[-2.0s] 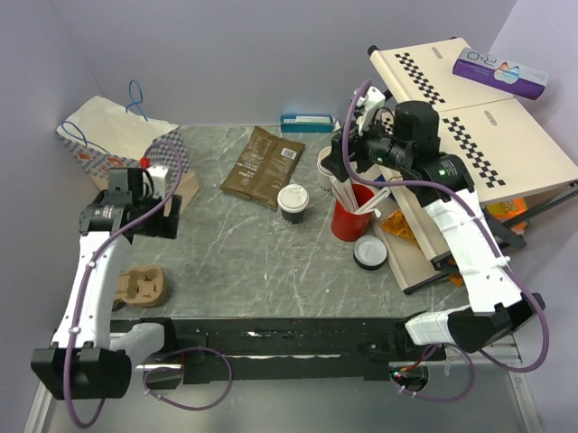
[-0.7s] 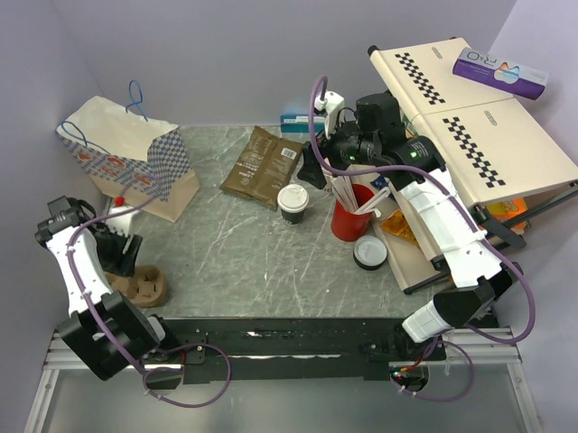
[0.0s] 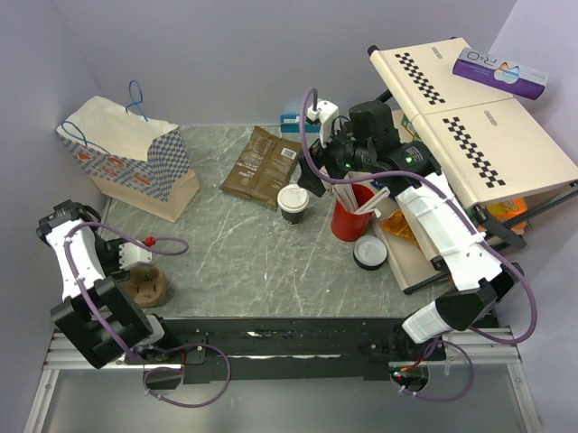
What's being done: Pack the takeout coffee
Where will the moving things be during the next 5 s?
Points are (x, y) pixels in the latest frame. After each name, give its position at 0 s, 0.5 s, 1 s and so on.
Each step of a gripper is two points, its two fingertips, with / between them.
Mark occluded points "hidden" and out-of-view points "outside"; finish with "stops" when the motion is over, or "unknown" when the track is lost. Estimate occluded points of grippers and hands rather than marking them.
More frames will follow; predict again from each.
brown pulp cup carrier: (133, 287) (133, 287) (133, 287) (133, 287) (132, 287) (128, 285) (132, 276) (129, 266) (128, 258) (126, 264) (126, 265)
brown pulp cup carrier: (132, 286) (132, 286) (132, 286) (132, 286) (131, 286) (127, 284) (131, 275) (128, 266) (127, 257) (126, 263) (126, 264)
brown pulp cup carrier: (131, 285) (131, 285) (131, 285) (131, 285) (130, 285) (126, 283) (130, 274) (127, 265) (126, 256) (125, 262) (125, 263)
robot's left gripper: (104, 268)/(104, 289) (115, 267)/(114, 286) (125, 275)/(123, 294) (125, 276)/(123, 293) (125, 280)/(123, 292) (117, 277)/(116, 288) (123, 266)/(125, 276) (121, 255)/(127, 262) (119, 269)/(130, 268) (114, 262)/(129, 259) (114, 262)/(131, 258)

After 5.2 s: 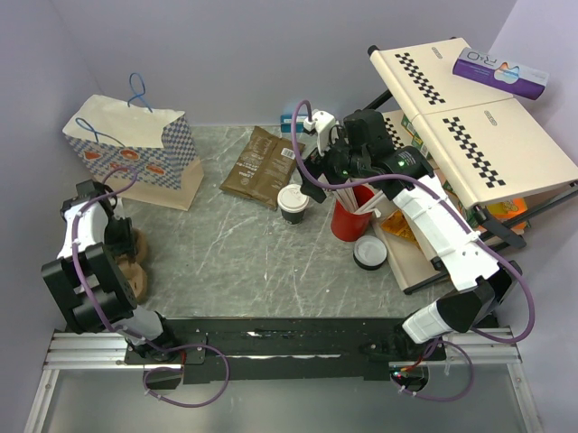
brown pulp cup carrier: (126, 264) (126, 264) (125, 264) (120, 257) (116, 244) (139, 243) (150, 237) (150, 236) (149, 239) stops
brown pulp cup carrier: (125, 263) (125, 263) (124, 263) (119, 256) (115, 243) (137, 242) (148, 236) (148, 235) (147, 238) stops
robot's left gripper: (116, 264)/(131, 261) (116, 265)/(130, 262) (116, 267)/(128, 264) (113, 259)/(125, 257) (109, 252)/(120, 249) (136, 246)/(145, 245) (145, 232)/(153, 232) (143, 236)/(152, 236) (144, 237)/(153, 237) stops
robot's right gripper: (301, 190)/(322, 166) (301, 190)/(322, 166) (301, 190)/(322, 166) (301, 190)/(322, 166) (300, 191)/(321, 167) (280, 198)/(296, 173) (214, 217)/(227, 195) (193, 220)/(204, 205) (172, 219)/(185, 209) (171, 220)/(186, 214) (169, 219)/(181, 212)

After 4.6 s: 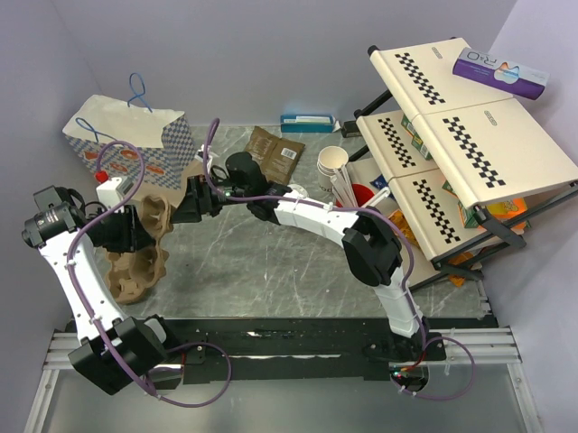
brown pulp cup carrier: (150, 242) (150, 243) (150, 243) (150, 243) (150, 243) (152, 241) (169, 277) (174, 287) stops
brown pulp cup carrier: (148, 241) (148, 242) (148, 242) (148, 242) (148, 242) (150, 240) (166, 276) (171, 287) stops
robot's left gripper: (145, 239)/(154, 240) (144, 241)/(153, 242) (144, 241)/(153, 242) (144, 241)/(153, 242) (146, 239)/(154, 241) (149, 236)/(158, 236) (155, 218)/(155, 218) (146, 235)/(161, 235) (150, 254)/(163, 253) (154, 257)/(167, 256) (159, 257)/(165, 256)
robot's right gripper: (171, 220)/(185, 213) (169, 218)/(181, 211) (170, 219)/(183, 213) (169, 218)/(184, 213) (168, 217)/(186, 217) (169, 216)/(189, 216) (181, 235)/(203, 236) (186, 233)/(207, 232) (201, 241)/(220, 234) stops

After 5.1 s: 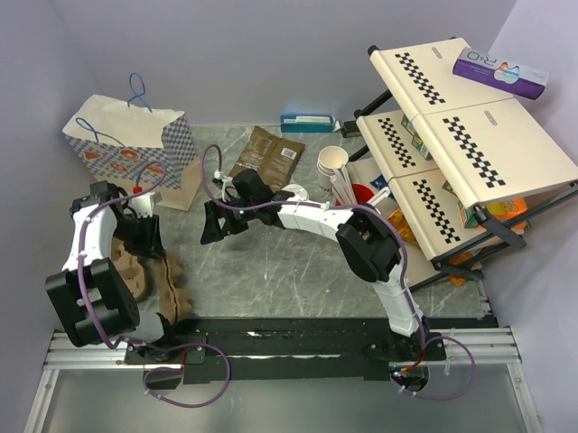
brown pulp cup carrier: (173, 287) (166, 284) (180, 275) (191, 277) (191, 277) (191, 277) (191, 277) (191, 277) (188, 277) (170, 267) (134, 259)
brown pulp cup carrier: (170, 287) (163, 283) (162, 257) (186, 241) (223, 250) (239, 265) (244, 266) (250, 267) stops
robot's left gripper: (159, 257)/(165, 256) (158, 257)/(158, 257) (150, 226)/(150, 226) (180, 206)/(180, 206) (223, 216)/(223, 216) (229, 225)/(240, 225) (204, 239)/(213, 259) (199, 258)/(199, 280) (196, 271)/(195, 285) (179, 257)/(180, 270) (134, 246)/(138, 259)
robot's right gripper: (202, 242)/(220, 235) (202, 242)/(220, 235) (207, 237)/(225, 230) (236, 191)/(252, 181) (264, 181)/(282, 163) (272, 189)/(292, 171) (278, 193)/(297, 171) (283, 194)/(301, 173) (284, 193)/(303, 172) (284, 193)/(303, 172) (281, 195)/(300, 176)

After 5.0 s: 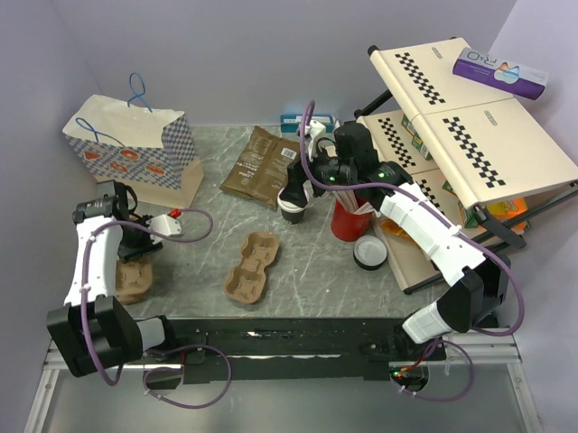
brown pulp cup carrier: (252, 267) (252, 267) (252, 267) (252, 267) (252, 267) (246, 269) (213, 271) (170, 265) stops
robot's left gripper: (133, 247)/(137, 259) (126, 253)/(129, 264) (128, 248)/(134, 267) (215, 217)/(217, 243) (262, 254)/(257, 277) (256, 261)/(252, 282) (210, 263)/(209, 283) (154, 256)/(157, 276) (152, 165)/(169, 188) (149, 121)/(173, 129) (181, 138)/(186, 139)
robot's right gripper: (281, 195)/(300, 177) (281, 196)/(300, 177) (281, 196)/(300, 177) (293, 190)/(313, 173) (325, 179)/(349, 161) (330, 184)/(354, 169) (327, 186)/(351, 173) (324, 188)/(347, 176) (321, 187)/(344, 175) (319, 187)/(341, 176) (313, 184)/(335, 172)

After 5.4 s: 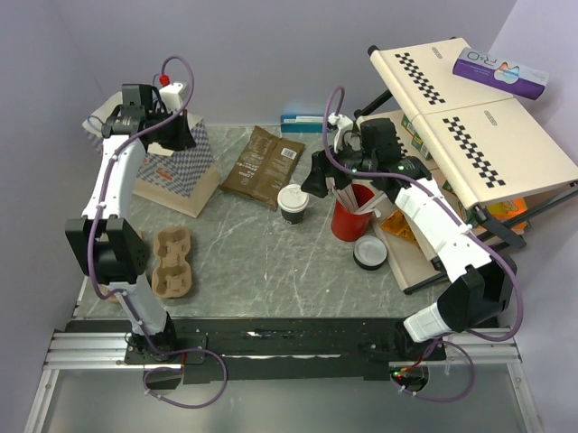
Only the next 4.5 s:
checkered paper bag: (154, 153) (181, 166) (186, 171) (186, 171) (186, 171) (188, 172) (191, 178) (201, 180) (211, 180) (211, 180)
robot's left gripper: (196, 144)/(196, 144) (225, 150)/(227, 150) (168, 129)/(196, 141) (130, 234)/(151, 228) (143, 243)/(163, 241) (154, 248)/(170, 245) (148, 242)/(167, 251) (170, 245)/(172, 269) (131, 230)/(141, 253) (156, 227)/(165, 251)

